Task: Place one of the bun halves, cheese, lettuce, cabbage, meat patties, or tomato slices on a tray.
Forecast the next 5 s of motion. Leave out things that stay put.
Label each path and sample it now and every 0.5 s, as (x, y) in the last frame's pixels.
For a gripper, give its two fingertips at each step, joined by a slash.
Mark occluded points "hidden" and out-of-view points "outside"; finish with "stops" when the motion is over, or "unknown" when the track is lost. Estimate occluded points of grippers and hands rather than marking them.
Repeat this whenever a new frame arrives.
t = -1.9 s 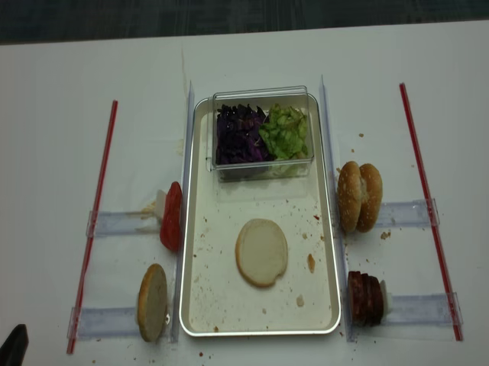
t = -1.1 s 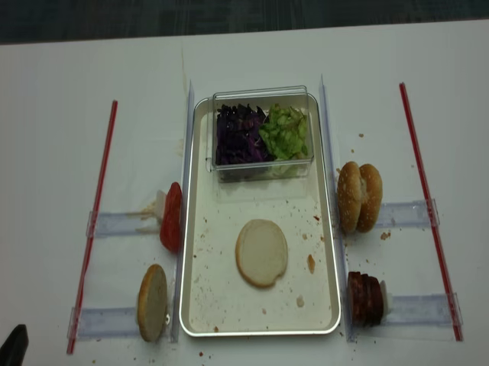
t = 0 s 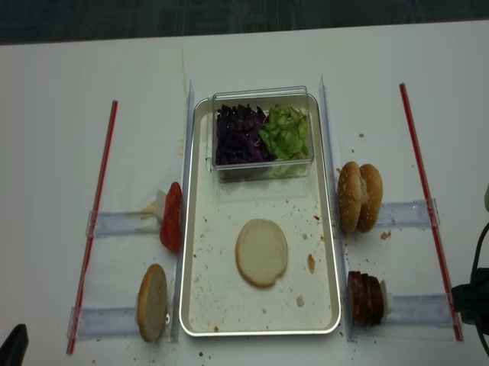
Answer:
robot's right gripper: outside outside (487, 297)/outside (477, 245)/outside (463, 195)/outside (443, 143)/(479, 140) (429, 101)/(462, 99) (425, 100)/(457, 97) (424, 101)/(456, 98) (409, 102)/(440, 100) (349, 114)/(379, 107)

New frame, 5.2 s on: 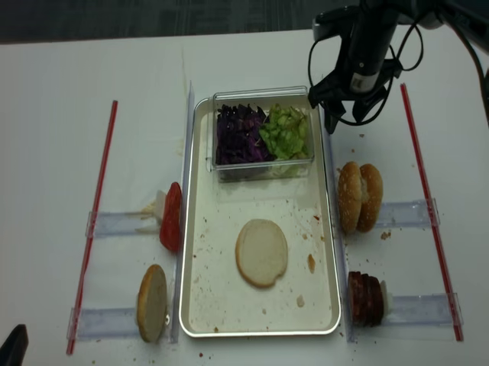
green lettuce leaf: (283, 133) (283, 133) (283, 133) (283, 135) (283, 137) (283, 138) (281, 126) (277, 108) (277, 105) (285, 114) (292, 123)
robot's right gripper: (331, 120)/(361, 111) (327, 97)/(357, 88) (297, 102)/(326, 91) (253, 114)/(281, 99) (261, 134)/(286, 118) (266, 138)/(285, 126) (278, 132)/(280, 130) (268, 93)/(271, 92) (268, 90)/(271, 88) (281, 102)/(284, 100) (290, 107)/(293, 105)

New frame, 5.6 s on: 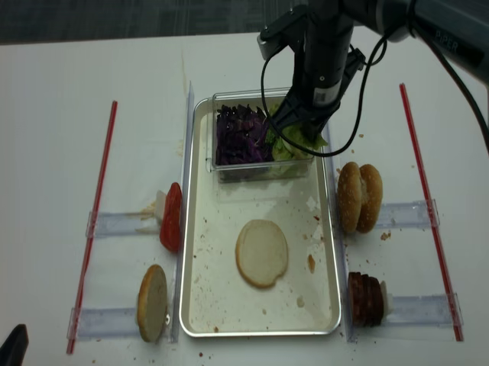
green lettuce leaf: (301, 133) (305, 124) (309, 114) (321, 120) (332, 129) (339, 154) (309, 185) (279, 214) (266, 225) (260, 236) (259, 242)
robot's right gripper: (303, 125)/(306, 123) (302, 111)/(305, 109) (309, 107)/(312, 104) (314, 89)/(318, 87) (341, 130)/(345, 128) (348, 149)/(351, 147) (296, 187)/(299, 184) (267, 207)/(270, 204) (248, 215)/(251, 212) (242, 228)/(245, 225) (240, 235)/(243, 232)

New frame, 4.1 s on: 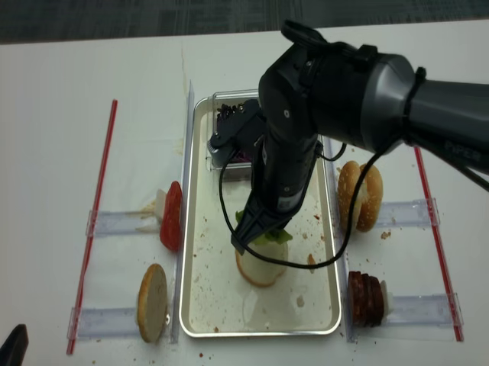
green lettuce leaf: (264, 228) (259, 239) (260, 244) (260, 248) stops
robot's right gripper: (247, 219)/(250, 216) (241, 232)/(244, 229) (239, 235)/(243, 231) (222, 250)/(246, 227) (222, 249)/(246, 225) (217, 226)/(243, 200) (221, 221)/(247, 194) (240, 197)/(267, 174) (331, 143)/(361, 128) (413, 119)/(446, 110) (459, 114)/outside

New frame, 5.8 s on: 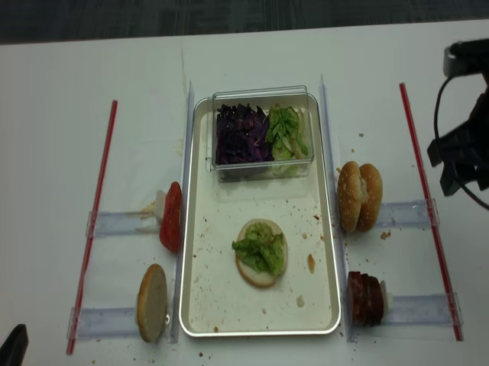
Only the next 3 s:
robot's right gripper: (474, 182)/outside outside outside outside outside outside outside

